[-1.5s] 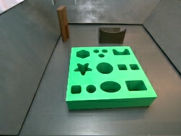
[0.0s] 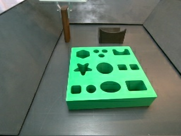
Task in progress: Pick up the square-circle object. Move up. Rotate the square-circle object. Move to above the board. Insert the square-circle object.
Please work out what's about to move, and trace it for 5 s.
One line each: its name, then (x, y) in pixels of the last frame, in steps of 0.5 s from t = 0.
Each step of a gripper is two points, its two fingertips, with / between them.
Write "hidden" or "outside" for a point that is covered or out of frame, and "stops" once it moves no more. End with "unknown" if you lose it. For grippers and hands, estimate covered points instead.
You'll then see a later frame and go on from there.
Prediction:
brown square-circle peg: (66, 24) (66, 19) (66, 14) (71, 7) (78, 3) (77, 15) (77, 21) (77, 25) stops
gripper: (70, 18)/(62, 18) (70, 17)/(62, 17) (70, 10)/(62, 10) outside outside (82, 8)/(74, 8) (86, 20)/(71, 19) (88, 10)/(69, 10) (87, 1)/(68, 1) (86, 2)/(69, 0) (84, 3)/outside

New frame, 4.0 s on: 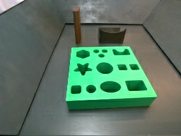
brown square-circle peg: (77, 25) (77, 25) (77, 25) (77, 25) (77, 25) (77, 25) (77, 24) (75, 17) (71, 3) (68, 0) (68, 0)
gripper: (87, 1)/(68, 1) (86, 2)/(69, 0) (84, 3)/outside (81, 4)/outside (78, 4)/outside (77, 11)/(78, 6) (78, 22)/(79, 18) (75, 12)/(76, 10) outside outside outside

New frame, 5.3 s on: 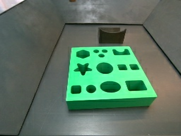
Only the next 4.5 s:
brown square-circle peg: (70, 0) (77, 0) (88, 0) (89, 0) (88, 0) (86, 21) (84, 48) (83, 59) (81, 64) (79, 69)
gripper: outside outside outside outside outside (91, 8)/(70, 10) (96, 44)/(76, 47) (93, 53)/(75, 55) (91, 57)/(73, 59) (90, 67)/(72, 68)

